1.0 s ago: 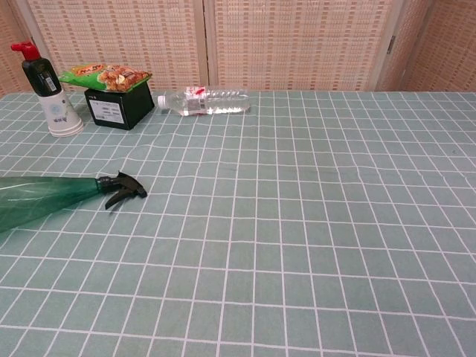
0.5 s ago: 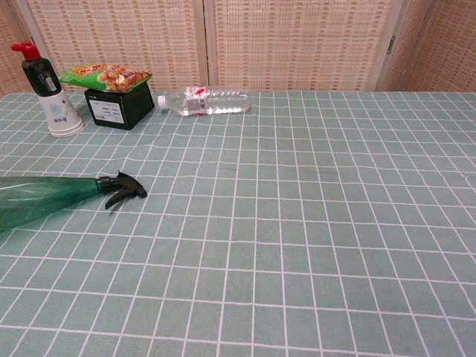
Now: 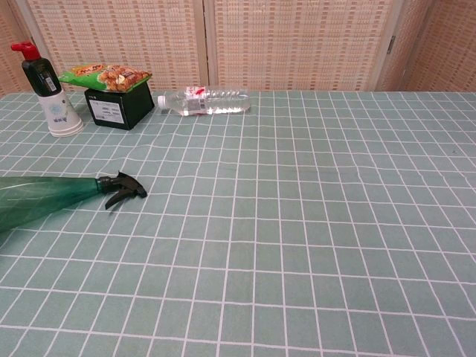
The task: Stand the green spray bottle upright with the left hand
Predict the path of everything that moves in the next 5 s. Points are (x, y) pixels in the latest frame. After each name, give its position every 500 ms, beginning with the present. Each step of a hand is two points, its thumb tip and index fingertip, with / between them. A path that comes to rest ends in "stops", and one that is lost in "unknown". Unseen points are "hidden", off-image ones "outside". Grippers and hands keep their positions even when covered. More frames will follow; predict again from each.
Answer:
green spray bottle: (46, 199) (46, 199) (46, 199) (46, 199) (46, 199) (46, 199) (47, 198) (52, 186) (59, 140) (35, 74) (32, 63)
left robot hand: outside (34, 198)/(58, 137) (116, 165)/(132, 122) (72, 185)/(86, 150) (54, 189)/(69, 161) (54, 205)/(69, 175) (72, 209)/(84, 179) (76, 190)/(89, 160) (94, 133)/(93, 99) (15, 29)/(47, 15) outside

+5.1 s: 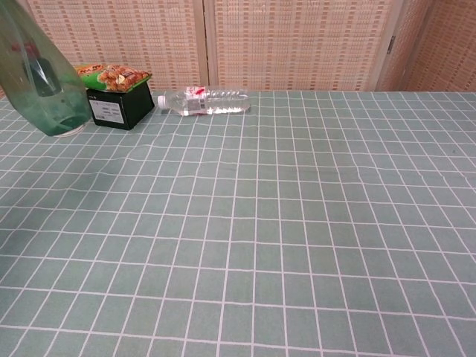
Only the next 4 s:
green spray bottle: (33, 62) (29, 91) (31, 106) (25, 120) (31, 126) (33, 122) stops

